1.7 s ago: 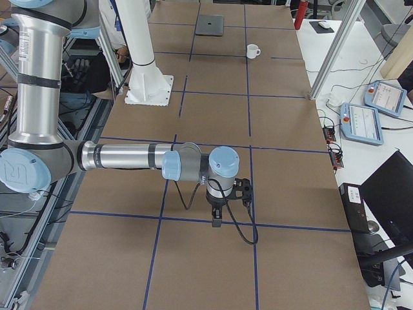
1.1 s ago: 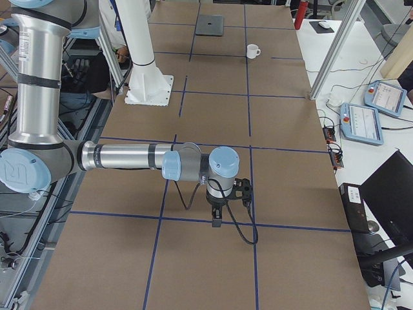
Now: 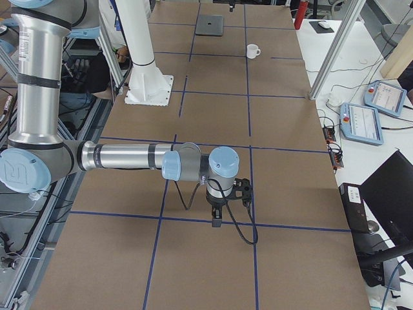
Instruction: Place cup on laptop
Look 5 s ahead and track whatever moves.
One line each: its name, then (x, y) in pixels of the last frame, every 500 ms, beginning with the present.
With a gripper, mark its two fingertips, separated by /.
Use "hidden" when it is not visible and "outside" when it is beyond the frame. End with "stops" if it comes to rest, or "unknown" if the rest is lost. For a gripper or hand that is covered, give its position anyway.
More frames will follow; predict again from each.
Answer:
white cup: (253, 51) (253, 51) (253, 51) (253, 51) (254, 50) (254, 49) (240, 29) (223, 16) (216, 14) (214, 15) (213, 17)
right gripper: (231, 12)/(231, 10) (242, 25)/(242, 23) (253, 39)/(253, 36) (263, 50)/(263, 47) (262, 50)/(262, 48) (261, 51)/(261, 50) (247, 31)/(247, 29) (229, 19)/(229, 17) (222, 16)/(222, 15) (220, 17)/(220, 16) (219, 19)/(219, 18)

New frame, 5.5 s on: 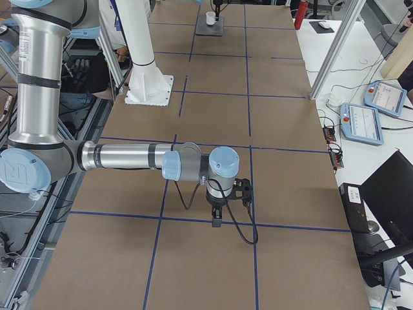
right gripper: (217, 21)/(217, 19) (218, 16)/(218, 15) (220, 12)/(220, 10) outside outside outside outside outside outside outside outside

